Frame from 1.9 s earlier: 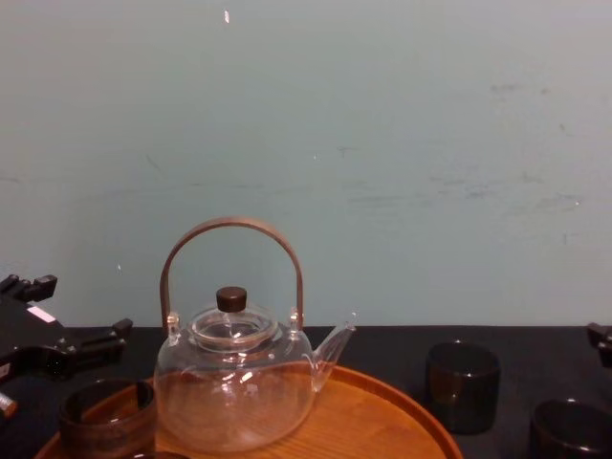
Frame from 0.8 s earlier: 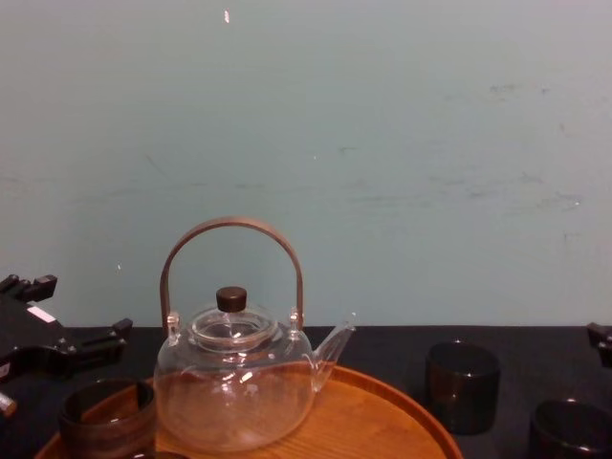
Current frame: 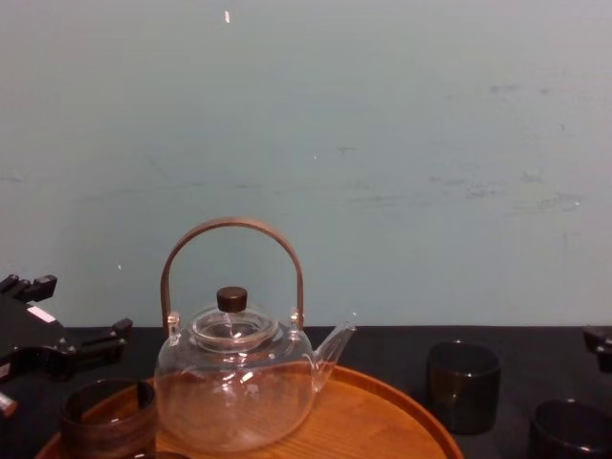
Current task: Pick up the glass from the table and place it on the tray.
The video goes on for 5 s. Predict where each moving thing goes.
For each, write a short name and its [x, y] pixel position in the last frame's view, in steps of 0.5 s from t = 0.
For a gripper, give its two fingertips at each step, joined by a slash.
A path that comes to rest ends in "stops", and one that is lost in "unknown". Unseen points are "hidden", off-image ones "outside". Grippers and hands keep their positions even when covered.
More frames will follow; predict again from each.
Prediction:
dark tinted glass: [571, 442] [571, 442] [571, 442] [571, 442] [571, 442] [571, 442] [570, 440] [566, 439] [558, 436] [553, 434] [554, 433]
right gripper: [587, 338]/[610, 302] [567, 370]/[610, 332] [551, 421]/[610, 376] [562, 443]/[610, 397] outside outside [535, 452]/[601, 411] [524, 454]/[589, 415] [511, 452]/[575, 412] [509, 448]/[568, 409] [510, 447]/[569, 410]

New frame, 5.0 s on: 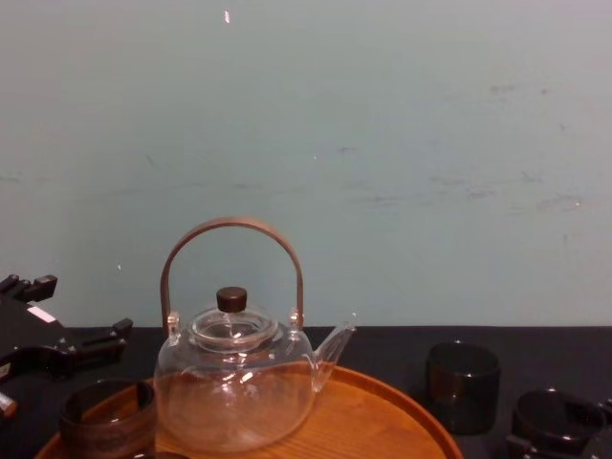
dark tinted glass: [554, 433] [547, 411] [472, 414] [397, 417] [352, 438] [330, 449] [316, 453] [304, 457] stops
right gripper: [510, 447]/[569, 410] [503, 420]/[561, 382] [426, 430]/[483, 381] [348, 440]/[404, 381] [303, 457]/[363, 404] [281, 457]/[339, 426] [267, 457]/[325, 439] [255, 457]/[312, 452] [253, 457]/[311, 457] [249, 457]/[316, 453] [271, 457]/[340, 403]

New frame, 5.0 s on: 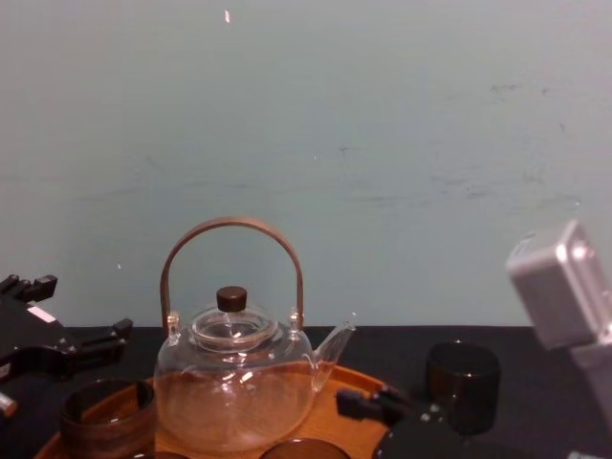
right gripper: [271, 457]/[340, 403] [302, 437]/[370, 359] [394, 415]/[462, 350] [492, 398]/[562, 347] [543, 392]/[610, 351] [491, 397]/[552, 360] [471, 387]/[532, 353] [458, 376]/[514, 342] [441, 366]/[495, 333] [430, 366]/[484, 332] [431, 367]/[485, 333]

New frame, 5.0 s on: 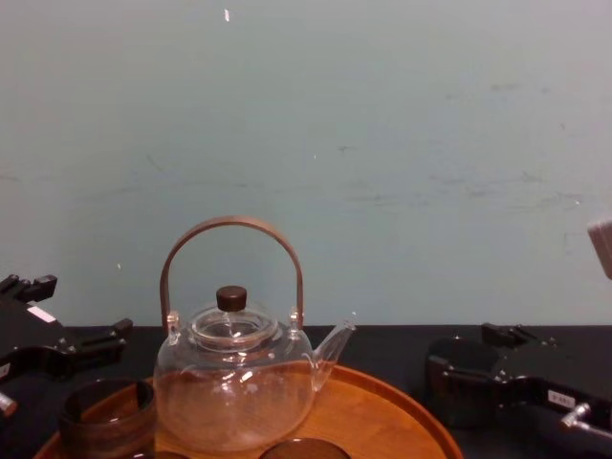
dark tinted glass: [461, 382] [461, 382] [461, 382] [461, 382] [460, 366] [444, 342] [412, 334] [382, 345] [365, 373] [362, 397] [361, 408]
right gripper: [431, 367]/[485, 333] [432, 368]/[486, 336] [432, 369]/[486, 339] [433, 368]/[484, 339] [432, 352]/[483, 322] [418, 329]/[469, 296] [387, 321]/[437, 286] [355, 336]/[407, 295] [338, 360]/[390, 321] [335, 383]/[385, 343] [334, 394]/[384, 351]

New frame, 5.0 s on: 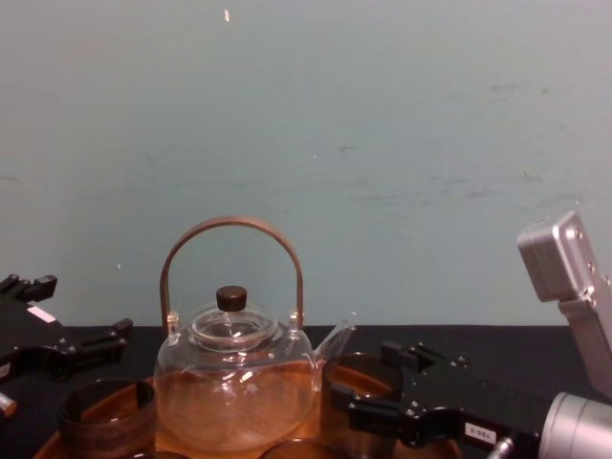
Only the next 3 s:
right gripper: [334, 394]/[384, 351] [336, 388]/[389, 342] [361, 339]/[418, 296] [437, 322]/[497, 283] [500, 310]/[563, 273] [516, 313]/[579, 277] [531, 317]/[595, 281]

